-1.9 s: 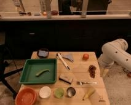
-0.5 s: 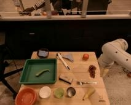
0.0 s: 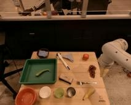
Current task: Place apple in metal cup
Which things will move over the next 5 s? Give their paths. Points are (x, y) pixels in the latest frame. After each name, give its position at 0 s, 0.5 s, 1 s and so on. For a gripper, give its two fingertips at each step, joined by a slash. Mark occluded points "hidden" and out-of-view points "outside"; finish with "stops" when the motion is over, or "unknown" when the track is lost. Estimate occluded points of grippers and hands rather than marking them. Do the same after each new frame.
robot's right gripper: (101, 76)/(97, 61) (101, 76)/(97, 61) (102, 73)/(91, 61) (104, 71)/(90, 62) (100, 69)/(86, 61) (93, 61)/(79, 58) (91, 58)/(78, 55) (90, 57)/(78, 54) (91, 57)/(78, 55) (92, 58)/(80, 56) (92, 58)/(81, 56)

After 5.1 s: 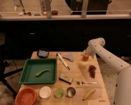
red apple: (86, 57) (86, 57) (86, 57) (86, 57) (87, 57) (87, 56) (85, 57) (83, 59) (82, 62) (81, 63) (81, 64)
robot's right gripper: (92, 58)/(81, 56) (92, 58)/(80, 56) (92, 58)/(81, 56) (92, 58)/(81, 56) (88, 58)/(84, 58) (87, 57)/(86, 57) (84, 58)/(84, 58) (82, 60)/(81, 60) (81, 63)/(80, 63) stops

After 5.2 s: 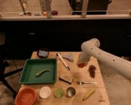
red apple: (81, 65) (80, 71) (80, 73) (79, 75) (78, 78) (75, 82) (73, 87) (72, 89) (72, 90) stops
robot's right gripper: (80, 65)/(80, 65) (80, 71)/(79, 71) (79, 74)/(78, 74) (79, 74)/(78, 74) (77, 77)/(76, 78) (75, 82)/(74, 83) (72, 87)/(71, 87) (71, 89)/(70, 89) (71, 90)/(70, 90) (73, 91)/(69, 91) (78, 90)/(64, 91)

